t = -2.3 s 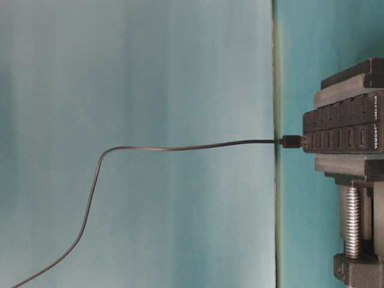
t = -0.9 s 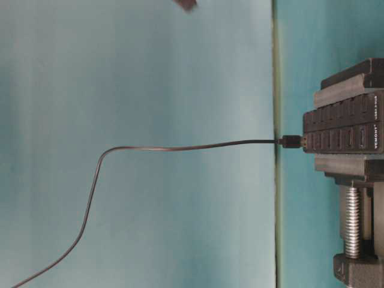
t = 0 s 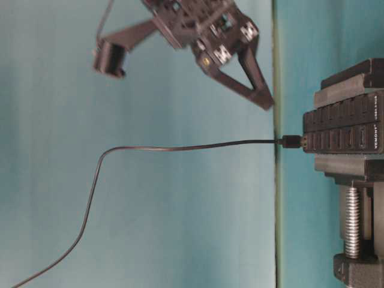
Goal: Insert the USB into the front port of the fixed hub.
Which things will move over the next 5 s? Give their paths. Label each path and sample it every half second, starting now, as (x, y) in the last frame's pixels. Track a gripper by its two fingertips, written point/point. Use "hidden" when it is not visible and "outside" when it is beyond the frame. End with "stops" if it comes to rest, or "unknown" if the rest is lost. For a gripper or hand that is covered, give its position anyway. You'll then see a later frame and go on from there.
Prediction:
black USB plug: (292, 142) (292, 142) (292, 142) (292, 142) (292, 142) (291, 141) (290, 141) (281, 140) (262, 137) (247, 135) (258, 135)
robot's right gripper: (265, 107)/(265, 107) (267, 119)/(267, 119) (280, 132)/(266, 125) (286, 138)/(268, 129) (283, 152)/(265, 141) (282, 152)/(270, 145) (277, 149)/(275, 148) (258, 144)/(256, 143) (220, 139)/(219, 138) (222, 140)/(221, 139) (224, 139)/(224, 139)

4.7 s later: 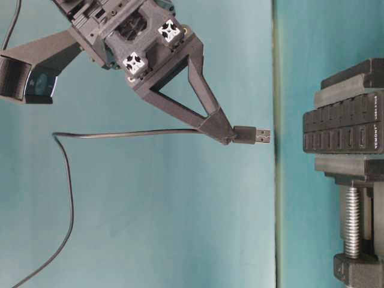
black USB plug: (247, 135) (264, 135) (300, 137) (329, 137) (336, 140) (339, 139) (340, 139) (341, 135) (345, 138) (347, 138) (349, 138)
robot's right gripper: (222, 140)/(222, 139) (232, 138)/(232, 138) (276, 144)/(275, 144) (302, 145)/(300, 145) (313, 148)/(312, 147) (318, 144)/(317, 143) (318, 141)/(317, 141) (317, 138)/(315, 138) (325, 144)/(323, 144) (336, 141)/(334, 141) (347, 136)/(344, 136)

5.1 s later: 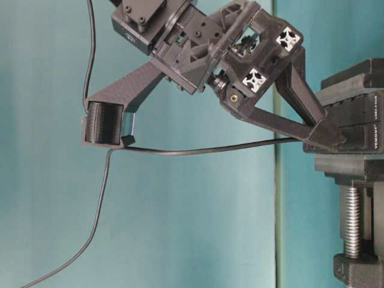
robot's right gripper: (347, 136)/(344, 136) (344, 137)/(342, 137) (343, 140)/(341, 140) (371, 137)/(340, 136) (376, 135)/(339, 134) (351, 135)/(320, 133) (300, 105)/(279, 109) (294, 86)/(274, 94) (275, 69)/(259, 81) (270, 70)/(256, 83) (274, 67)/(260, 80)

